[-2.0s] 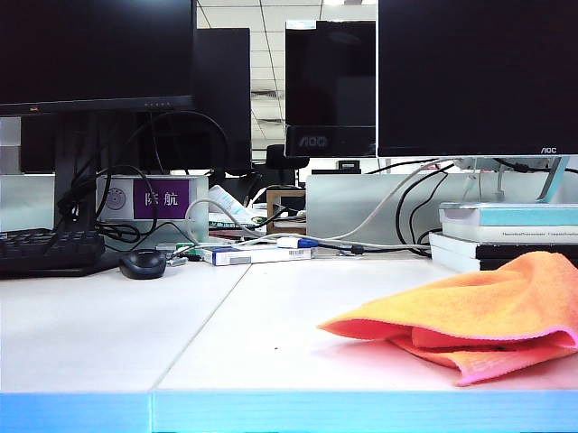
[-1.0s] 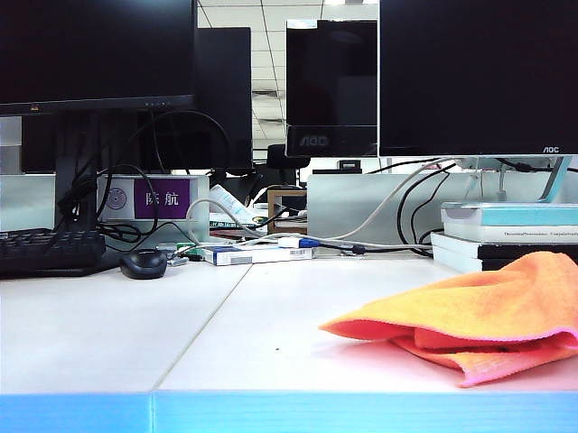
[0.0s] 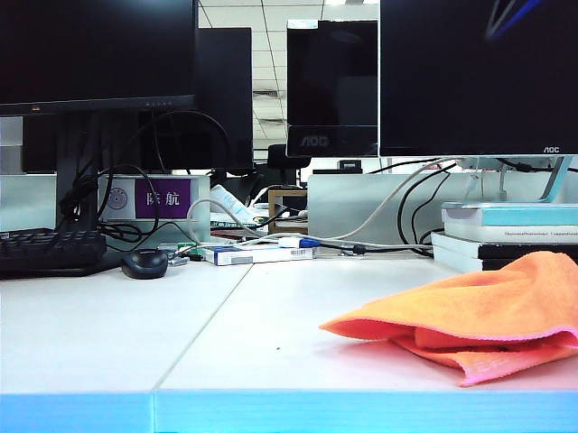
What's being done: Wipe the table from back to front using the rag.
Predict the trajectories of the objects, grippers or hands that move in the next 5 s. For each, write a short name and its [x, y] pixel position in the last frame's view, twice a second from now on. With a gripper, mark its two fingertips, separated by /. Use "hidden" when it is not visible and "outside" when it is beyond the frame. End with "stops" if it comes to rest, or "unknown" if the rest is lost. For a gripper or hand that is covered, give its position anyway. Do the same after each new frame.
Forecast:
orange rag: [479, 318] [479, 318] [480, 322] [483, 328] [480, 322] [480, 323] [484, 325] [483, 325] [472, 320] [436, 299] [411, 287]
robot's right gripper: [485, 32]/[488, 34] [493, 147]/[523, 158] [481, 232]/[519, 236] [482, 319]/[519, 316] [507, 354]/[512, 353] [513, 356]/[518, 355] [520, 360]/[526, 359] [511, 358]/[517, 358] [487, 352]/[493, 351] [442, 316]/[448, 316] [419, 312]/[424, 311]

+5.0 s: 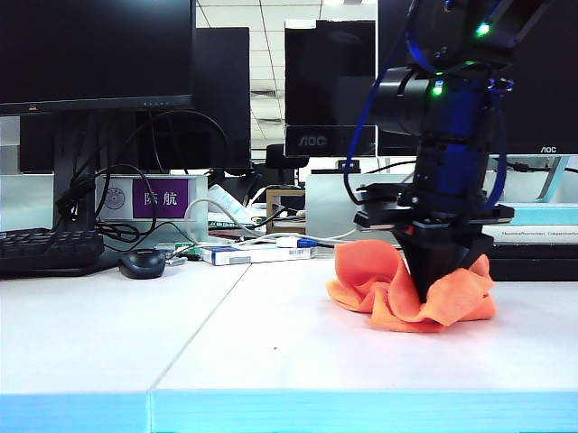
orange rag: [411, 288] [415, 281] [409, 274] [399, 270] [392, 266] [386, 262] [377, 259] [367, 257] [363, 255] stops
robot's right gripper: [420, 312]/[425, 312] [419, 303]/[424, 302] [413, 288]/[418, 288] [403, 289]/[407, 289] [395, 284]/[400, 284] [390, 280]/[394, 279] [379, 276]/[383, 276] [367, 272]/[371, 272] [364, 271]/[368, 271] [364, 270]/[368, 269] [364, 266]/[368, 266]

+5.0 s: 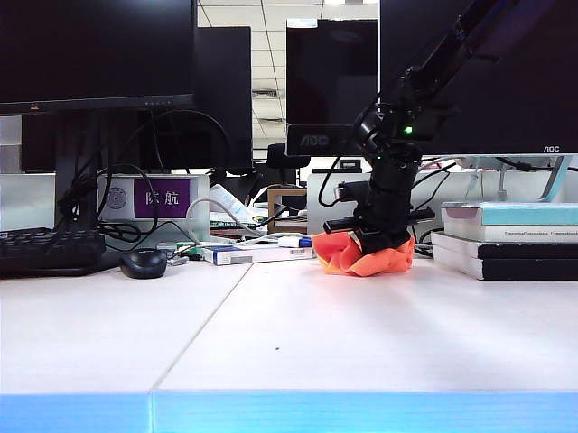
orange rag: [362, 255] [363, 254] [364, 253] [365, 252] [363, 252] [361, 251] [360, 248] [352, 242] [349, 239] [353, 233] [353, 235]
robot's right gripper: [364, 266]/[368, 266] [364, 265]/[367, 264] [366, 264]/[369, 263] [366, 262]/[369, 261] [362, 261]/[365, 260] [351, 262]/[371, 255] [342, 233]/[362, 227] [325, 210]/[354, 206] [327, 199]/[339, 199] [321, 181]/[344, 183] [314, 179]/[340, 183]

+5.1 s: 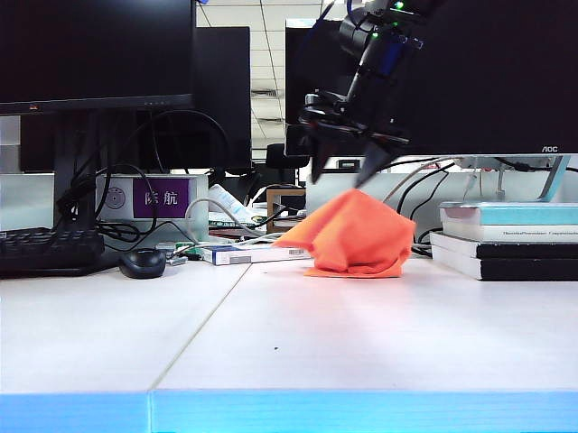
orange rag: [353, 235] [350, 223] [346, 211] [342, 204] [321, 219] [321, 247] [321, 271] stops
robot's left gripper: outside outside [236, 9]/[244, 2] [252, 21]/[259, 14] [269, 31]/[276, 25] [277, 53]/[279, 52] outside outside outside stops
robot's right gripper: [307, 178]/[348, 186] [324, 174]/[330, 176] [311, 123]/[335, 131] [315, 118]/[324, 121] [301, 111]/[335, 126] [312, 115]/[316, 117] [328, 53]/[330, 54] outside outside outside outside

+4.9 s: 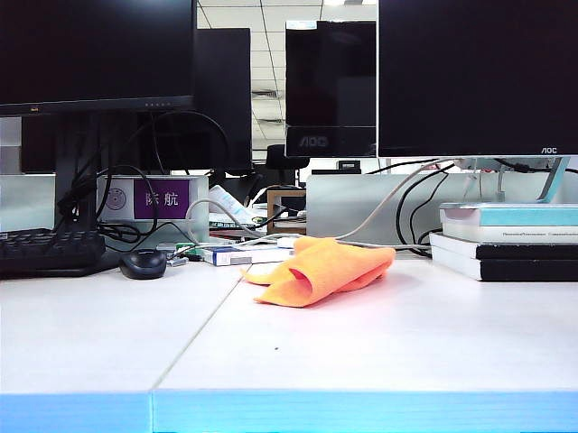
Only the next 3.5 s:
robot's left gripper: outside outside [7, 104]/[8, 104] outside outside stops

